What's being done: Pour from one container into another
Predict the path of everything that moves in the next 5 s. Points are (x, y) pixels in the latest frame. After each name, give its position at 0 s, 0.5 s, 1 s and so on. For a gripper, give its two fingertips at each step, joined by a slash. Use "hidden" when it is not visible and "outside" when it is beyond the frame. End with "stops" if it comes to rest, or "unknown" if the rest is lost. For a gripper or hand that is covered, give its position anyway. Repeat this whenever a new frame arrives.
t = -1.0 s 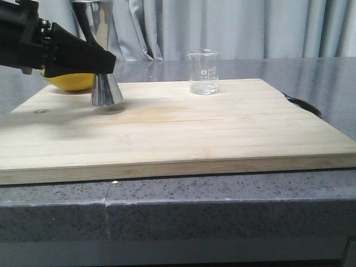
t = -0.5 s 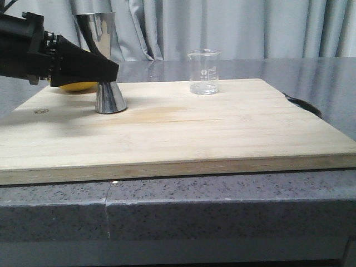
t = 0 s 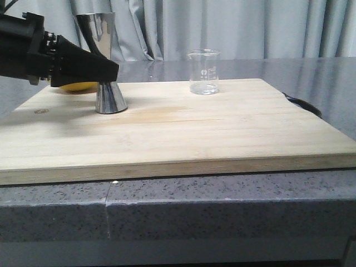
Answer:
robot's left gripper: (115, 74)/(117, 75) (115, 78)/(118, 79) (114, 77)/(120, 80) (74, 64)/(77, 63) outside stops

